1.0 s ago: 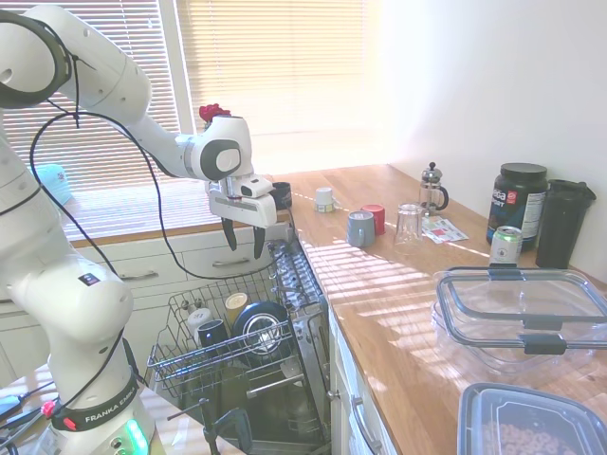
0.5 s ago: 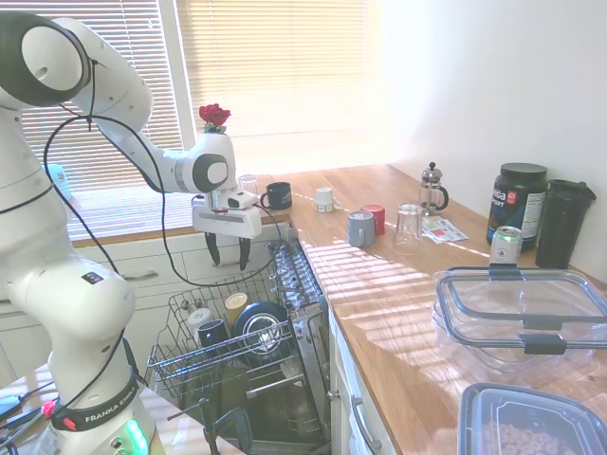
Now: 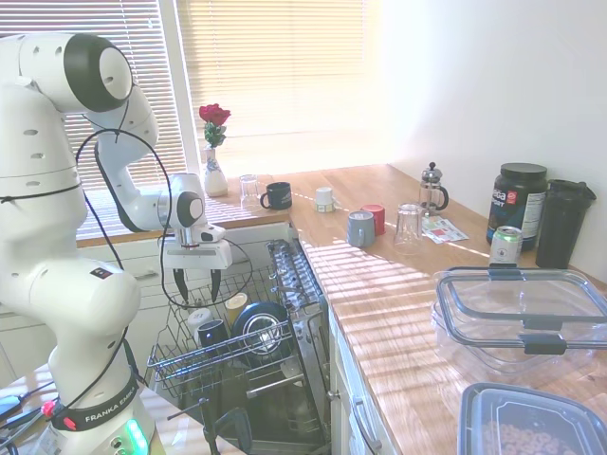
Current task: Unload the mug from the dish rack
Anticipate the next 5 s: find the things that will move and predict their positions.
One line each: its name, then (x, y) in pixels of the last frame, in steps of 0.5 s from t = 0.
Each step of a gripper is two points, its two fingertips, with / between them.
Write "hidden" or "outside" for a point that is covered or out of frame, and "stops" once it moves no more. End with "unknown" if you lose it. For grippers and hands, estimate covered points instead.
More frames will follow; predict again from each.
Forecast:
dark navy mug: (214, 337) (214, 337) (214, 337) (214, 337) (214, 337) (214, 337) (214, 337) (212, 323) (218, 299) (235, 262) (268, 222)
gripper: (214, 302)/(188, 301) (205, 327)/(178, 329) (213, 343)/(186, 346) (224, 347)/(198, 351) (227, 345)/(204, 349) (219, 351)/(209, 353) (216, 351)/(213, 351) (211, 334)/(210, 334) (217, 303)/(215, 303) (233, 265)/(231, 265) (265, 228)/(263, 228)

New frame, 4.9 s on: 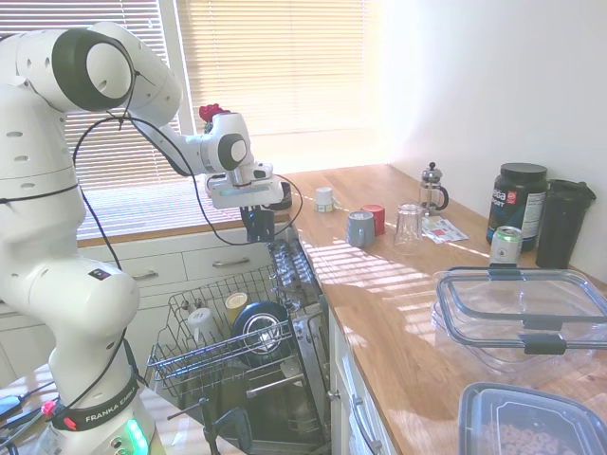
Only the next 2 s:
dark navy mug: (261, 226) (299, 209) (313, 222) (316, 223) (320, 224)
gripper: (257, 235)/(255, 235) (296, 216)/(295, 216) (311, 229)/(310, 229) (316, 236)/(314, 236) (321, 235)/(320, 235)

